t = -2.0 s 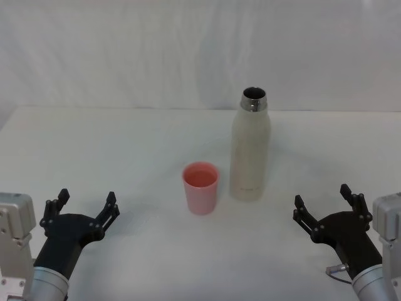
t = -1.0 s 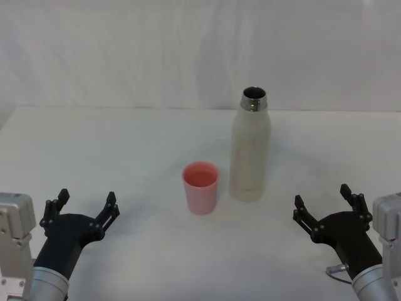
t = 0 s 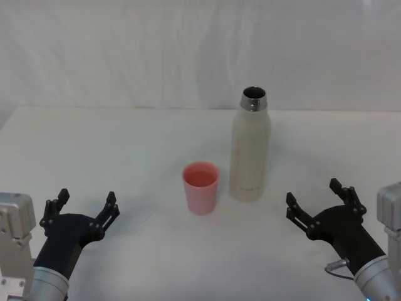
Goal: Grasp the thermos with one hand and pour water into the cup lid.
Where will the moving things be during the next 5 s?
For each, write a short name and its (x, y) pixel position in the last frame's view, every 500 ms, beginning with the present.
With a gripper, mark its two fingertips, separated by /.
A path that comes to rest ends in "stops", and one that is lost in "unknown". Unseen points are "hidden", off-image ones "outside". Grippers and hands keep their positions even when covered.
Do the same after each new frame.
robot's right gripper: (290, 195)/(332, 184) (272, 188)/(311, 176) (257, 180)/(293, 167) (248, 174)/(284, 161) (244, 169)/(280, 156) (242, 164)/(278, 152) (242, 159)/(277, 148) (241, 156)/(276, 145) (237, 153)/(272, 142) (233, 152)/(267, 141) (231, 151)/(266, 140)

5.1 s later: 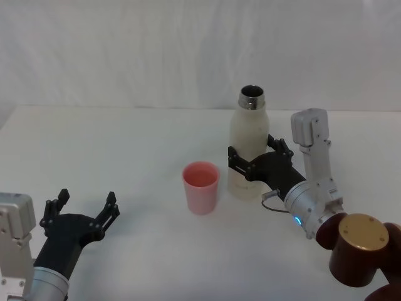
cream thermos bottle: (248, 145) (249, 145) (249, 145) (249, 145) (252, 144) (262, 139) (275, 133) (280, 136) (277, 142) (274, 147) (272, 150)
robot's right gripper: (232, 150)/(266, 140) (232, 148)/(267, 138) (232, 148)/(266, 138) (232, 148)/(266, 138) (233, 148)/(266, 138) (245, 141)/(279, 131) (257, 140)/(293, 123) (262, 150)/(295, 126) (258, 160)/(288, 132) (255, 165)/(281, 134) (256, 168)/(279, 136)

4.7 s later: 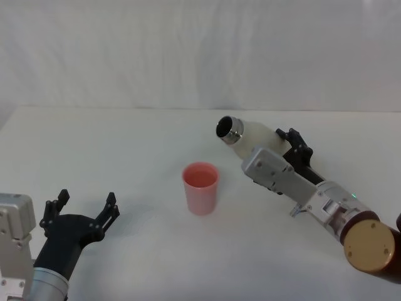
robot's right gripper: (255, 167)/(279, 135) (257, 168)/(279, 135) (257, 171)/(275, 137) (258, 174)/(274, 139) (259, 175)/(272, 140) (259, 175)/(271, 140) (259, 175)/(269, 140) (258, 174)/(265, 139) (260, 172)/(266, 137) (259, 169)/(264, 135) (258, 168)/(261, 133)

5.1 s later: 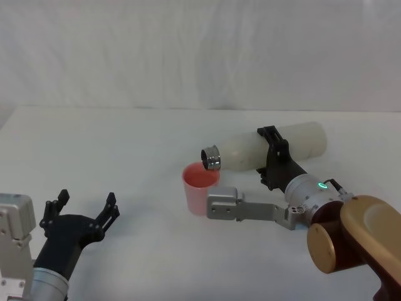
cream thermos bottle: (266, 147) (266, 146) (266, 144) (265, 142) stops

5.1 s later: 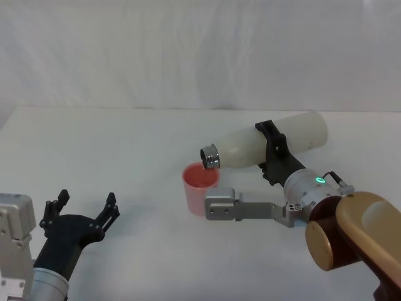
cream thermos bottle: (266, 140) (273, 136) (283, 132) (289, 132) (284, 132) (269, 136) (262, 141) (260, 145) (259, 148) (259, 151) (259, 154)
robot's right gripper: (259, 162)/(260, 128) (261, 155)/(270, 120) (270, 148)/(294, 115) (274, 141)/(311, 119) (264, 142)/(300, 126) (250, 143)/(283, 131) (245, 147)/(277, 135) (243, 152)/(275, 140) (244, 154)/(276, 142) (243, 156)/(275, 144) (242, 158)/(274, 146)

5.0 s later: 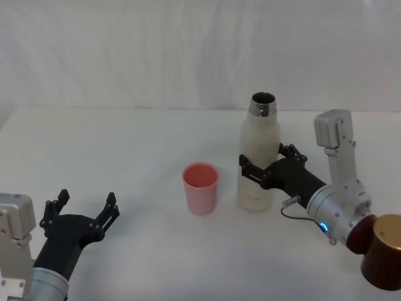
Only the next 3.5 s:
robot's right gripper: (242, 158)/(274, 146) (242, 160)/(274, 148) (242, 161)/(275, 149) (242, 161)/(275, 149) (243, 162)/(276, 150) (248, 168)/(282, 156) (258, 173)/(293, 160) (266, 186)/(302, 172)

